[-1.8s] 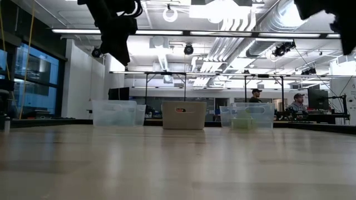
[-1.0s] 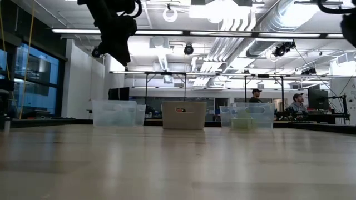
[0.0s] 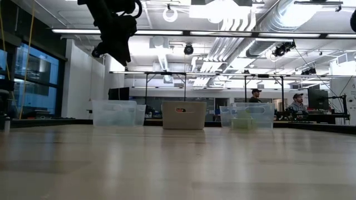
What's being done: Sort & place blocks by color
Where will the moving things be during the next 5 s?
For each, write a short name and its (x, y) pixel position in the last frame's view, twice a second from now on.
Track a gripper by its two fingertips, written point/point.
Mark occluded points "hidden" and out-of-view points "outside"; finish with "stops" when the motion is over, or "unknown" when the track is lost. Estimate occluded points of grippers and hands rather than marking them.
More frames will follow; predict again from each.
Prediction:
pale green flat block: hidden hidden hidden hidden (254, 52) (201, 29) (197, 34) (195, 43) (194, 48) (191, 47) (186, 43)
robot's left gripper: (127, 65)/(129, 63) (127, 65)/(130, 62) (127, 65)/(130, 62) (127, 65)/(130, 62) (129, 62)/(133, 57) (139, 52)/(143, 47) (159, 35)/(163, 28) (175, 33)/(178, 26) (183, 48)/(187, 41) stops
robot's right gripper: outside outside outside outside (254, 52)/(260, 60) (202, 32)/(207, 38) (199, 38)/(203, 41) (199, 50)/(201, 52) (200, 55)/(201, 57) (195, 53)/(197, 54) (190, 49)/(192, 51)

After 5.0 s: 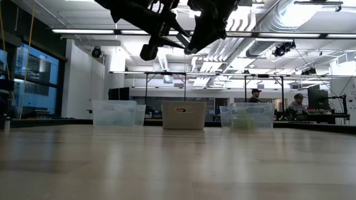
pale green flat block: (186, 43) (186, 43) (186, 43) (170, 63) (142, 78) (124, 92) (116, 106) (114, 114) (114, 117) stops
robot's left gripper: (185, 47)/(189, 40) (187, 44)/(187, 44) (186, 44)/(186, 44) (174, 61)/(174, 61) (148, 78)/(148, 78) (124, 88)/(124, 88) (118, 104)/(118, 104) (115, 108)/(115, 108) (116, 109)/(117, 109) (115, 108)/(118, 109) (119, 90)/(122, 91)
robot's right gripper: (190, 49)/(192, 51) (190, 49)/(193, 51) (188, 47)/(192, 52) (193, 38)/(198, 44) (199, 36)/(204, 40) (202, 42)/(209, 46) (205, 46)/(213, 50) stops

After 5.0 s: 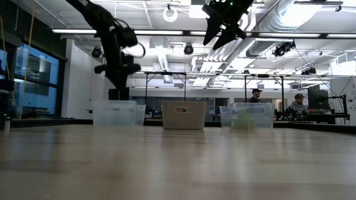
robot's left gripper: (119, 90)/(122, 91) (131, 53)/(133, 51) (155, 14)/(156, 10) outside (92, 5)/outside (87, 27)/(84, 21) (88, 42)/(86, 37) (89, 44)/(87, 39) (86, 54)/(84, 50) (86, 55)/(84, 52) (87, 55)/(85, 53)
robot's right gripper: (204, 46)/(213, 50) (202, 44)/(210, 49) (203, 45)/(210, 49) (197, 39)/(204, 44) (191, 30)/(199, 35) (199, 19)/(206, 25) outside/(248, 4) (263, 3)/(269, 11) (272, 32)/(276, 40) (276, 49)/(278, 59) (274, 65)/(276, 75)

